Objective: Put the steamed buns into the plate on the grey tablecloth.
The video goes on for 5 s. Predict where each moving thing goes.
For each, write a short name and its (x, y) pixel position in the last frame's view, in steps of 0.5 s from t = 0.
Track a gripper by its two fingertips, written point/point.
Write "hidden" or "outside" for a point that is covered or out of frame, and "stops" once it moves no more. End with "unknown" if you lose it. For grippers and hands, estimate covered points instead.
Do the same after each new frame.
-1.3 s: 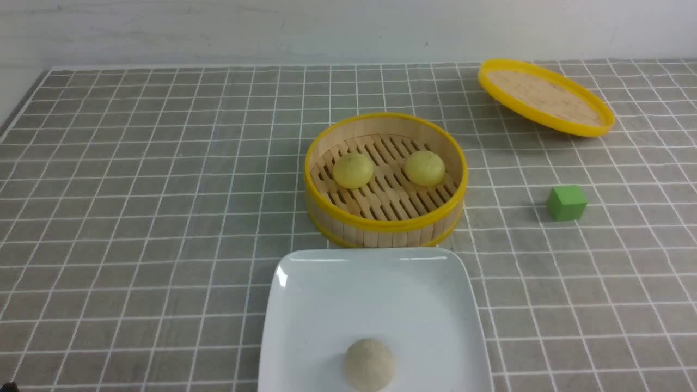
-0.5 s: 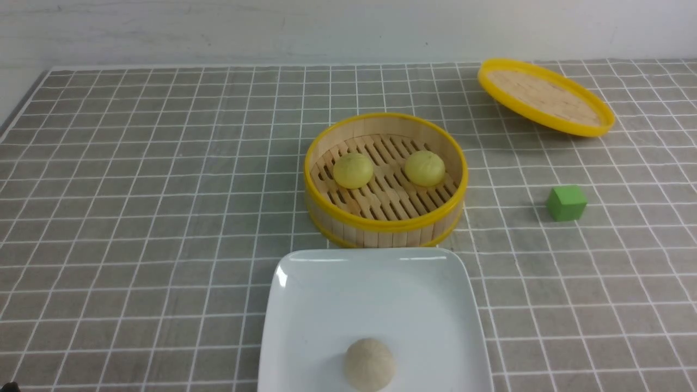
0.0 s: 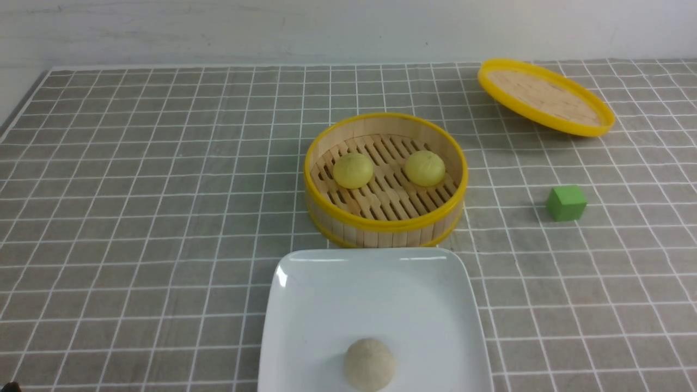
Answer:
yellow steamed bun: (424, 169) (424, 169) (424, 169) (424, 169) (424, 169) (425, 169) (427, 209) (431, 309) (423, 354) (416, 358) (416, 358)
robot's left gripper: outside outside/(68, 380) (68, 381)/(74, 366) outside outside/(99, 391) outside/(101, 390) outside/(102, 390) outside/(92, 389) (87, 323)/(109, 313) (281, 197)/(307, 192) (352, 157)/(386, 156)
robot's right gripper: outside outside outside (638, 318)/(639, 318) (449, 182)/(469, 177) (413, 161)/(433, 155) (438, 147)/(439, 147) (442, 287)/(444, 286) (417, 322)/(433, 308) (633, 297)/(633, 297) (649, 332)/(650, 332)

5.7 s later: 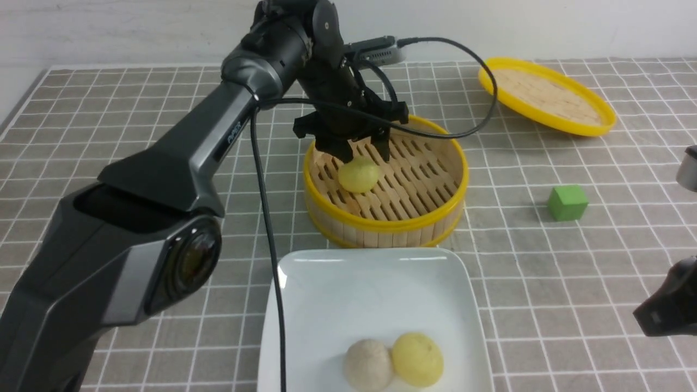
yellow steamed bun: (358, 174) (353, 170) (330, 180) (332, 309) (355, 300) (348, 304) stops
robot's left gripper: (354, 159)/(387, 155) (357, 156)/(364, 156) (339, 156)/(342, 156) (322, 288)/(354, 296) (314, 268)/(359, 279) (315, 262)/(354, 271) (332, 262)/(333, 263) (319, 219)/(319, 219) (92, 158)/(93, 158) (66, 295)/(67, 295) (98, 323)/(100, 323)
robot's right gripper: (642, 319)/(643, 319) (638, 311)/(639, 311) (641, 319)/(643, 318) outside outside outside outside outside outside stops

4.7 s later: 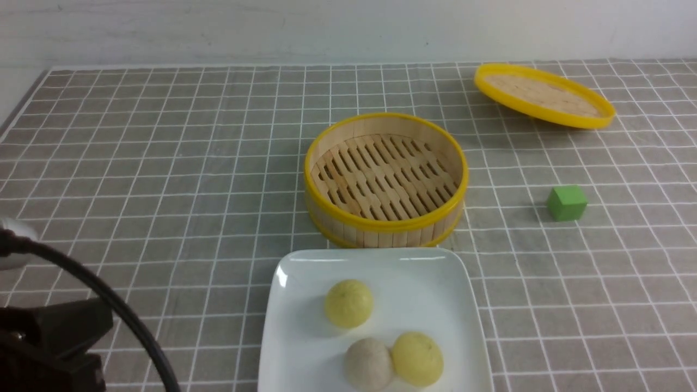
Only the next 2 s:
robot's left gripper: (102, 310)/(103, 310) (139, 296)/(141, 297) (29, 377)/(33, 376) outside outside

